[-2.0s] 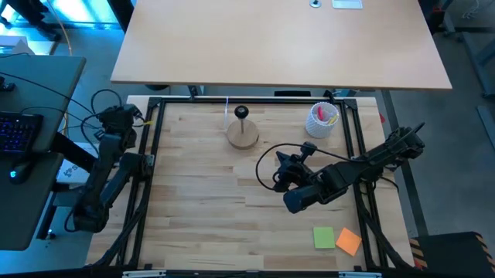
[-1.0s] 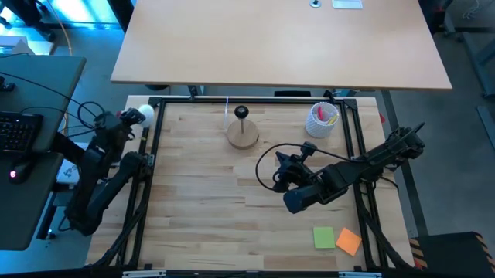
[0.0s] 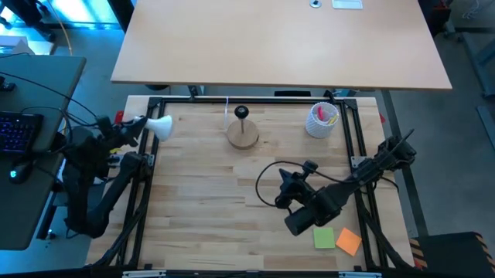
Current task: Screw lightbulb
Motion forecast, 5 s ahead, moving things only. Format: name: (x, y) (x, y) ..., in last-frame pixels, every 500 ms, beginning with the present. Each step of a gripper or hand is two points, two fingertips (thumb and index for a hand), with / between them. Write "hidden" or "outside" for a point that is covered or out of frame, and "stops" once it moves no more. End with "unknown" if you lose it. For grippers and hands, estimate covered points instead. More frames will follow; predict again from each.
white lightbulb: (157, 127) (159, 141) (155, 128) (160, 110) (166, 103) (181, 113) (197, 127) (208, 144) (218, 156) (223, 159) (223, 161)
robot's left gripper: (144, 116)/(147, 117) (147, 126)/(149, 129) (139, 118)/(144, 120) (141, 100)/(145, 102) (150, 95)/(152, 96) (167, 101)/(168, 103) (186, 118)/(188, 120) (200, 134)/(201, 138) (210, 143)/(212, 148) (223, 147)/(225, 153) (221, 146)/(225, 156)
robot's right gripper: (280, 169)/(280, 169) (285, 167)/(285, 167) (285, 168)/(285, 168) (285, 167)/(285, 167) (285, 165)/(285, 165) (284, 160)/(284, 160) (284, 161)/(284, 161) (287, 161)/(287, 161) (284, 161)/(284, 161) (277, 163)/(277, 163) (277, 168)/(277, 168)

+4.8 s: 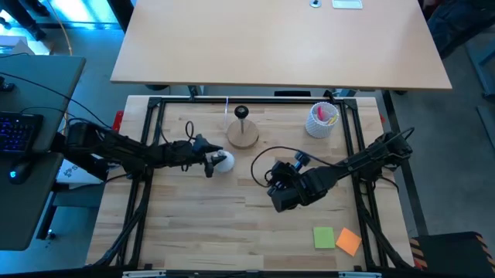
robot's left gripper: (223, 149)/(226, 157) (218, 144)/(222, 154) (204, 142)/(207, 153) (189, 139)/(191, 152) (186, 137)/(189, 150) (185, 137)/(187, 150) (185, 137)/(187, 150) (187, 136)/(189, 149) (187, 135)/(190, 149) (192, 138)/(192, 151) (191, 130)/(194, 142)
robot's right gripper: (277, 165)/(277, 165) (280, 166)/(280, 166) (277, 167)/(277, 167) (288, 166)/(288, 166) (299, 165)/(299, 165) (315, 166)/(315, 166) stops

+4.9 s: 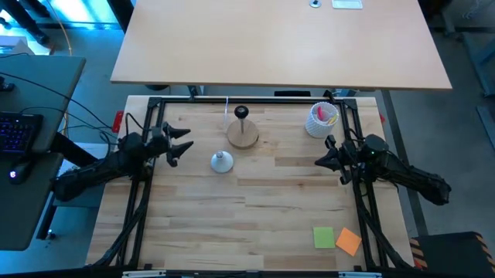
robot's left gripper: (191, 131)/(194, 143) (191, 131)/(194, 142) (192, 134)/(194, 145) (195, 150)/(194, 163) (196, 155)/(193, 168) (195, 151)/(194, 165) (193, 140)/(196, 153) (193, 140)/(196, 153) (193, 140)/(196, 153) (197, 155)/(195, 169) (197, 155)/(195, 169)
robot's right gripper: (315, 163)/(315, 163) (315, 163)/(315, 163) (315, 164)/(315, 164) (323, 187)/(323, 187) (328, 195)/(328, 195) (330, 195)/(330, 195) (311, 165)/(311, 165) stops

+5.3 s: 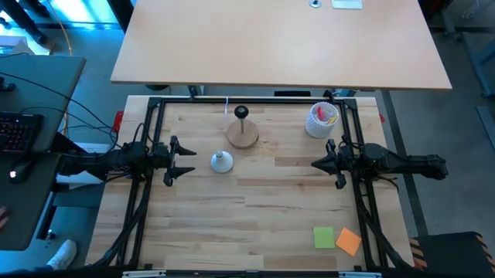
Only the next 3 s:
human hand: (0, 208)/(5, 208) (10, 159)/(25, 158) (15, 158)/(33, 157) stops

